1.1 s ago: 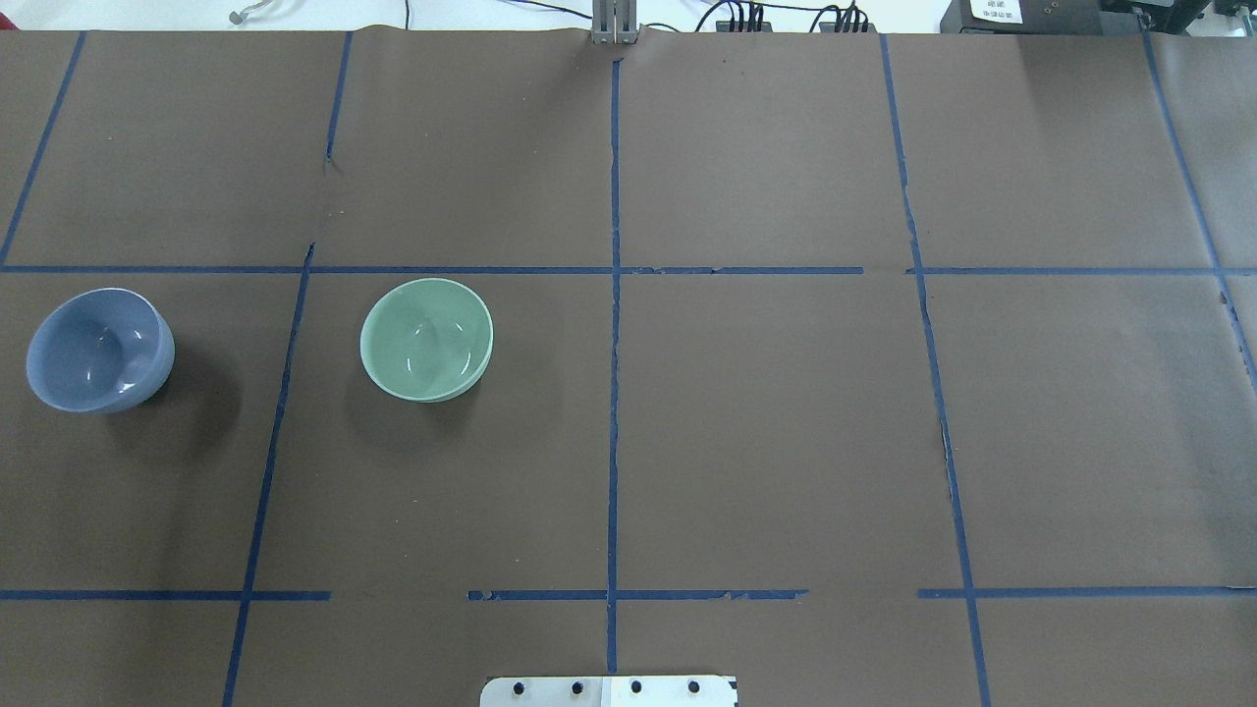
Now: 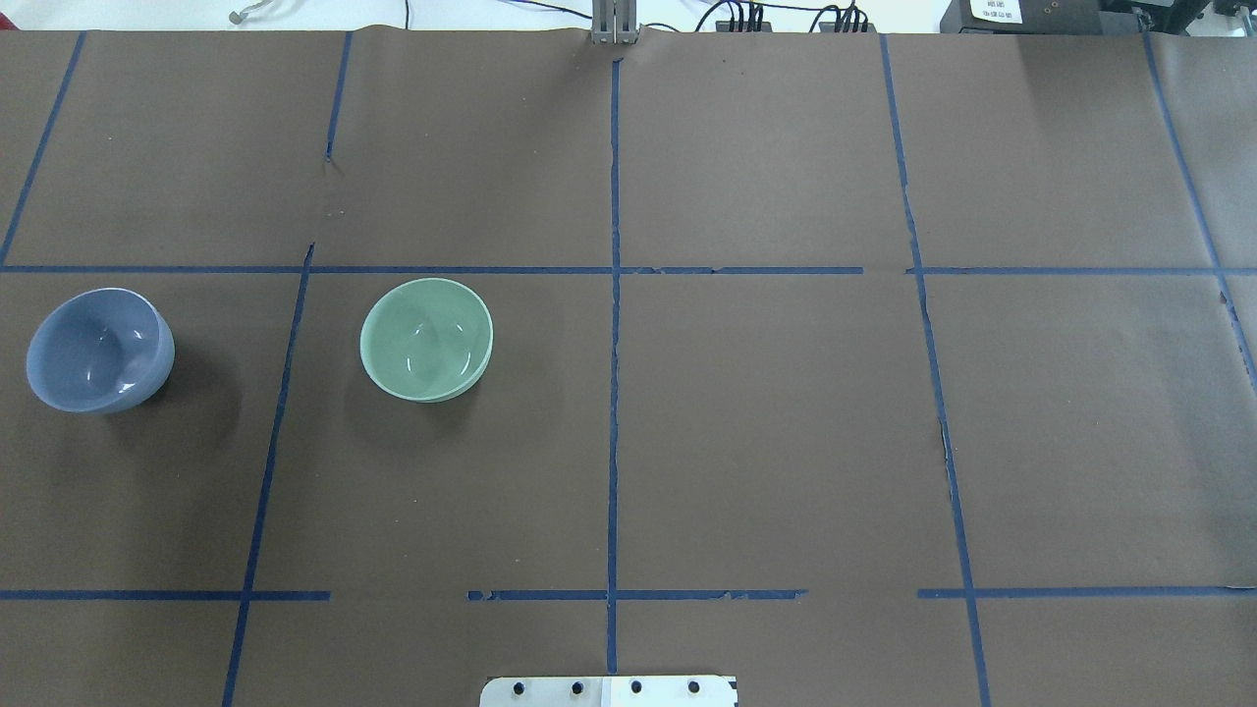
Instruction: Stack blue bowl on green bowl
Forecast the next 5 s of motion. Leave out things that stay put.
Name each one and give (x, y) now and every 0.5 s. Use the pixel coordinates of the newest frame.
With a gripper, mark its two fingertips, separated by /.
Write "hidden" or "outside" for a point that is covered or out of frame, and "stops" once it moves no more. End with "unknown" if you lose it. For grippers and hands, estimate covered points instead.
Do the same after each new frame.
blue bowl: (100, 352) (100, 352) (100, 352) (100, 352) (92, 361) (60, 355) (6, 284) (59, 237) (257, 266) (385, 307) (413, 320)
robot's left gripper: outside outside/(1, 306) outside/(64, 347) (22, 364)/(87, 366) (56, 365)/(70, 365) (21, 364)/(24, 364) outside outside (191, 298)/(195, 296) (340, 333)/(344, 332) (360, 341)/(364, 340)

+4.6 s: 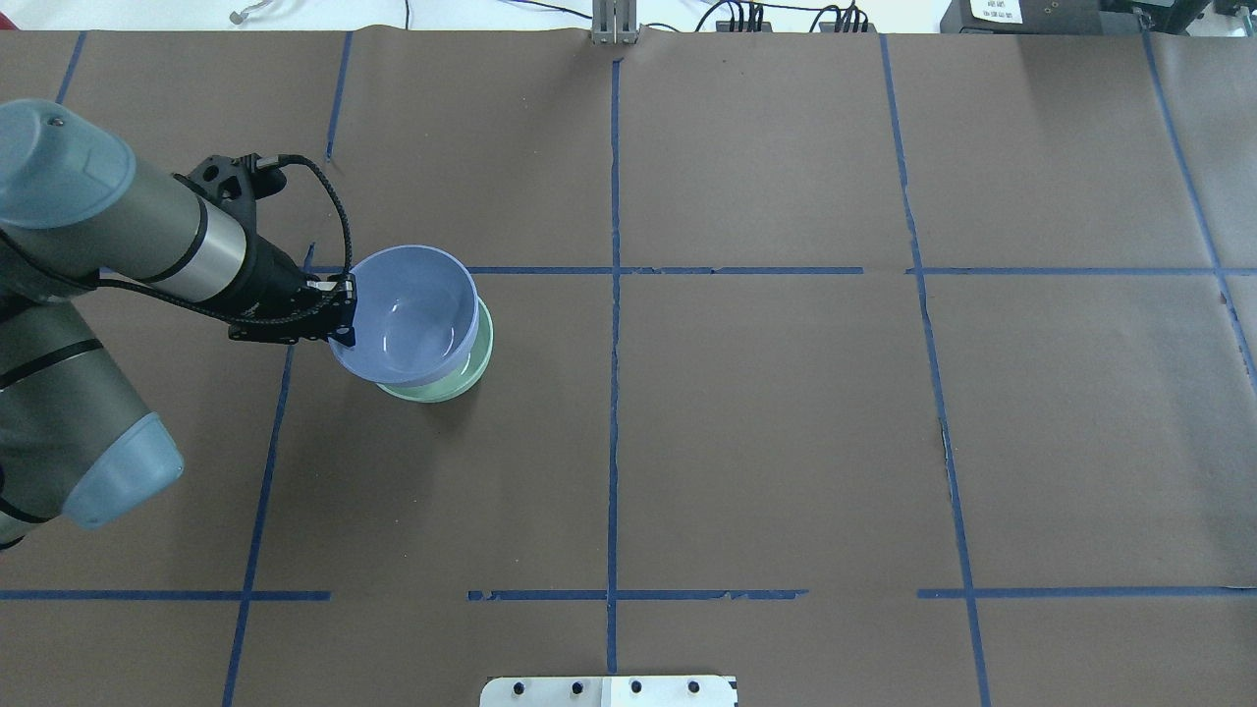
robot's left gripper: (349, 338)/(353, 337) (360, 341)/(364, 340) (358, 339)/(362, 338) (338, 339)/(377, 329) (309, 315)/(382, 299) (172, 204)/(248, 208) outside/(4, 169) outside outside outside outside

